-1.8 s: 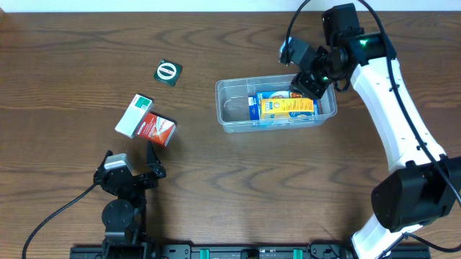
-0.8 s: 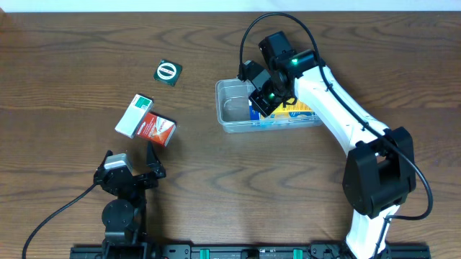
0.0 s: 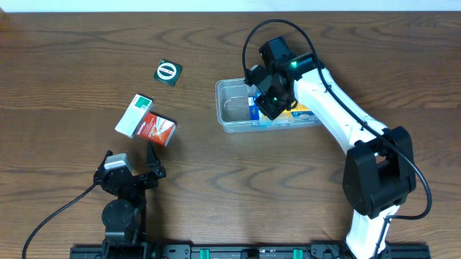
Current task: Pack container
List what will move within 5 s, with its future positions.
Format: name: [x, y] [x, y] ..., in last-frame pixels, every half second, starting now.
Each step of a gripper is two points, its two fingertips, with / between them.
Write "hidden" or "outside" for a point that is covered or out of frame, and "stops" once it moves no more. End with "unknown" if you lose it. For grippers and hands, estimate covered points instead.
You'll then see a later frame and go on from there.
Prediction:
yellow box: [288, 109] [290, 109] [292, 109] [294, 108] [297, 108] [300, 107] [303, 107] [306, 107] stops
robot's right gripper: [266, 109]/[267, 108] [270, 108]/[271, 108] [274, 107]/[274, 107] [261, 105]/[262, 103] [256, 107]/[258, 105] [256, 108]/[258, 105] [257, 112]/[258, 110] [271, 110]/[272, 108] [270, 107]/[273, 105] [235, 77]/[247, 62] [232, 74]/[253, 55]

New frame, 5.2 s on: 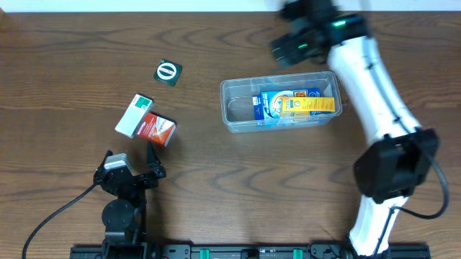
robot's left gripper: [111, 151]/[149, 143] [111, 151]/[149, 143] [113, 151]/[151, 144] [95, 134]/[134, 122] [114, 124]/[148, 113] [119, 98]/[151, 97] [122, 105]/[154, 106] [118, 110]/[150, 112] [114, 116]/[146, 118] [117, 111]/[142, 112] [122, 108]/[146, 111]
robot's right gripper: [279, 53]/[310, 42] [342, 52]/[377, 55] [353, 52]/[389, 58] stops

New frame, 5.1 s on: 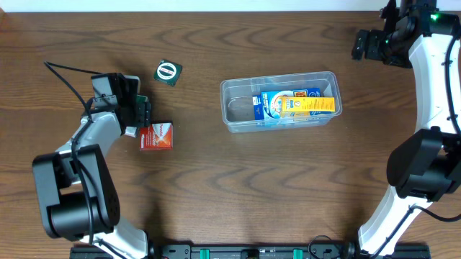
white and green box: [135, 116] [136, 116] [137, 115] [177, 79] [203, 75] [243, 69] [271, 63] [298, 67] [310, 83] [309, 84] [305, 89]
robot's left gripper: [123, 109]/[146, 112] [130, 114]/[145, 115] [125, 103]/[141, 105] [150, 77]/[167, 82] [210, 54]/[226, 65] [240, 59]/[254, 71] [262, 35]/[275, 47] [300, 63]/[308, 78] [308, 74]/[312, 89] [310, 70]/[312, 89] [309, 67]/[312, 91]

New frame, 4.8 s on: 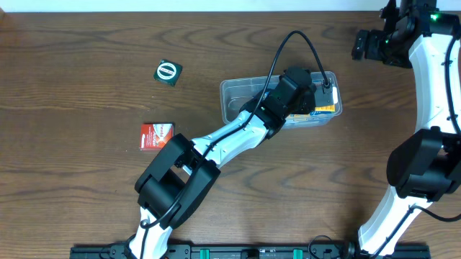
robot's left gripper: [310, 68]/[312, 91] [293, 60]/[303, 86] [224, 53]/[255, 75] [145, 105]/[182, 105] [141, 133]/[176, 126] [137, 137]/[169, 129] [133, 133]/[166, 130] [137, 132]/[169, 131] [138, 133]/[170, 132] [139, 137]/[171, 136] [140, 139]/[172, 139]

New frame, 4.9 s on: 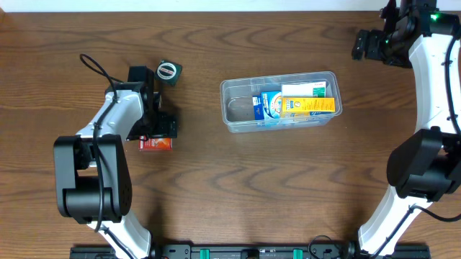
robot's left gripper: [140, 136]/[171, 136] [143, 142]/[174, 139] [144, 142]/[173, 137] [143, 143]/[173, 138] [144, 115]/[174, 109] [182, 75]/[214, 77] [226, 73]/[258, 81] [231, 84]/[260, 91] [235, 94]/[263, 99] [228, 100]/[258, 102] [227, 102]/[256, 103]

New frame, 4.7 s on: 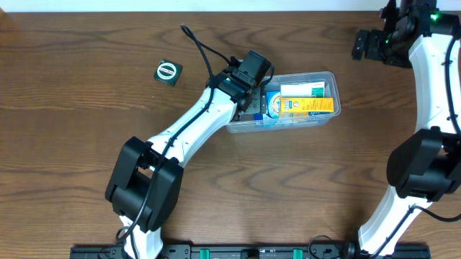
robot's left gripper: [227, 100]/[257, 101] [226, 103]/[256, 104] [225, 103]/[257, 104] [227, 88]/[260, 94] [154, 42]/[191, 46] [141, 47]/[173, 56] [151, 65]/[180, 74] [154, 71]/[182, 80] [157, 71]/[178, 79] [158, 72]/[179, 77] [147, 50]/[170, 51]

